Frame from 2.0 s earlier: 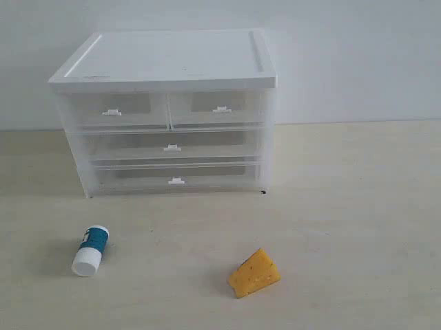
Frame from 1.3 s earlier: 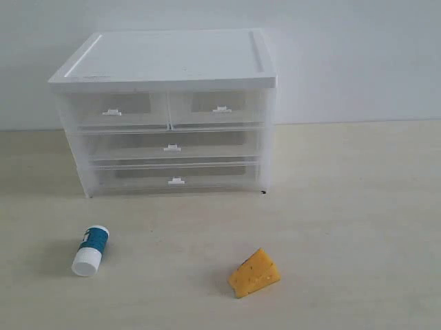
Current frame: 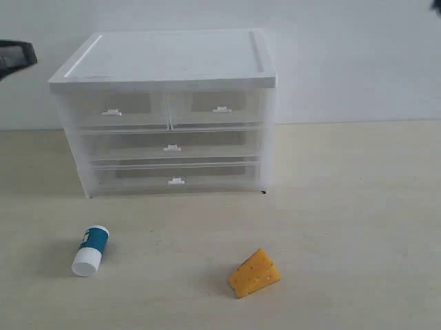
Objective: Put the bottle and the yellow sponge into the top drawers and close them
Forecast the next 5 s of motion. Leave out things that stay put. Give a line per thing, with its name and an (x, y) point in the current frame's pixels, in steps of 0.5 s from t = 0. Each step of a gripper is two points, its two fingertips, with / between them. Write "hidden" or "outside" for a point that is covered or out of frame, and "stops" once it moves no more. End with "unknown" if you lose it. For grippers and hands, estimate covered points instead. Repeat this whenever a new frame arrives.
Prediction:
small clear plastic drawer: (216, 108) (216, 108) (216, 108) (216, 108) (216, 108) (216, 108) (216, 108) (216, 108) (216, 108) (217, 111) (219, 126)
robot's left gripper: (38, 54)/(40, 54) (96, 123)/(98, 123) (113, 127)/(114, 127) (86, 116)/(87, 116) (85, 114)/(86, 113) stops
robot's right gripper: (435, 4)/(435, 4) (300, 103)/(300, 103) (178, 121)/(178, 121) (189, 125)/(210, 125) (216, 96)/(233, 111) (211, 98)/(225, 114) (213, 110)/(227, 125) (204, 99)/(217, 116) (211, 111)/(215, 116) (207, 128)/(212, 131) (214, 148)/(219, 151)

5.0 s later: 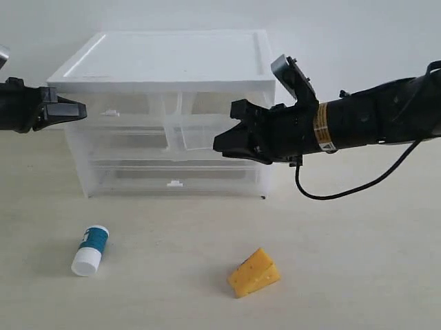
small clear plastic drawer: (219, 126) (217, 128) (215, 130) (215, 130) (215, 131) (216, 127) (215, 131) (214, 137) stops
robot's right gripper: (214, 148)/(219, 151) (199, 160)/(200, 161) (212, 140)/(233, 153) (212, 144)/(236, 163) (213, 133)/(227, 156) (216, 124)/(227, 147) (221, 139)/(222, 140) (217, 160)/(218, 160) (203, 146)/(215, 165) (196, 186)/(211, 202) (121, 267)/(161, 248)

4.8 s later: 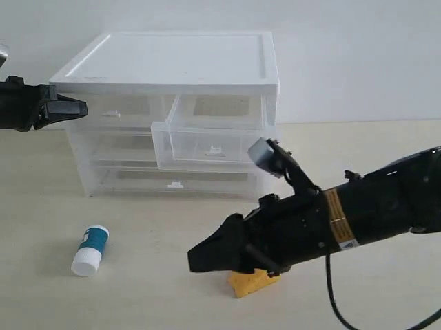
white bottle with teal label: (91, 250) (91, 250) (91, 250) hidden (56, 265) (66, 177) (77, 67) (147, 78) (216, 89) (231, 130) (234, 137)
robot's right gripper: (184, 264)/(207, 263) (57, 254)/(109, 240) (66, 247)/(112, 236) (57, 252)/(102, 243) (47, 275)/(71, 266) (10, 314)/(41, 296) (65, 85)/(96, 72) (202, 96)/(223, 87) (206, 105)/(224, 90) (212, 107)/(244, 79) (193, 158)/(193, 158)

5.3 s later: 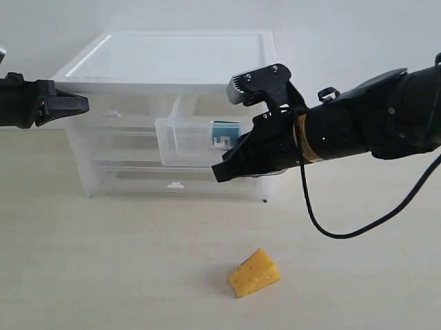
white bottle with teal label: (234, 135) (236, 112) (243, 104) stops
small clear plastic drawer: (216, 134) (216, 116) (224, 109) (227, 107) (225, 108) stops
small clear plastic drawer: (118, 111) (118, 111) (126, 110) (128, 109) (126, 109) (125, 109) (124, 110) (124, 110) (123, 110) (122, 113) (115, 129)
robot's left gripper: (89, 105)/(90, 104) (89, 104)/(90, 104) (89, 102)/(90, 101) (110, 126)/(125, 129) (127, 124)/(134, 149) (106, 115)/(114, 105) (107, 119)/(118, 100) (113, 131)/(123, 111) (124, 125)/(128, 115) (126, 123)/(129, 117) (123, 147)/(126, 142)
robot's right gripper: (225, 161)/(225, 161) (238, 126)/(238, 126) (241, 108)/(241, 108) (251, 103)/(251, 103) (245, 106)/(245, 106) (242, 107)/(242, 107) stops

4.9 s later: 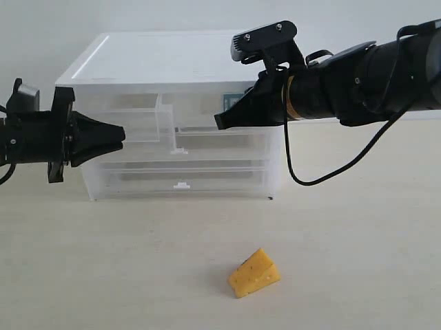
yellow sponge wedge: (254, 274) (254, 274) (254, 274) (254, 274) (254, 274) (254, 274) (256, 273) (265, 252) (205, 225) (107, 170) (180, 303)
small clear plastic drawer: (116, 126) (110, 146) (109, 148) stops
robot's left gripper: (124, 143)/(127, 138) (121, 175)/(123, 170) (121, 176)/(131, 144) (171, 203)/(194, 208) (211, 261)/(236, 301) (255, 248)/(282, 282) (262, 267)/(281, 294) (278, 255)/(292, 274) (157, 95)/(182, 119) (22, 19)/(95, 64) (123, 261)/(164, 305)

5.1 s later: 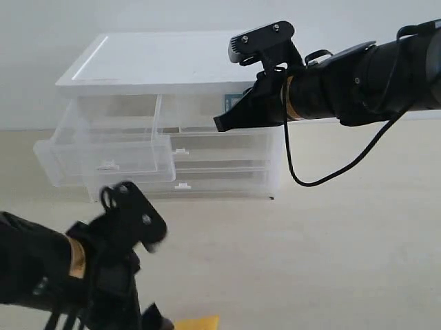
yellow sponge wedge: (194, 329) (194, 329) (188, 298) (180, 255) (136, 134) (104, 94) (116, 119) (122, 142) (123, 146) (127, 138) (128, 135)
small clear plastic drawer: (107, 149) (107, 149) (107, 149) (107, 149) (107, 149) (107, 149) (107, 150) (107, 150) (108, 151) (112, 141) (115, 137)
robot's left gripper: (139, 283)/outside (187, 306)/outside (195, 322)/outside (176, 273)/(183, 301) (95, 88)/(113, 113) (95, 96)/(109, 113) (92, 88)/(126, 121) (71, 124)/(75, 125) (113, 179)/(116, 180) (97, 154)/(99, 155) (95, 142)/(97, 143)

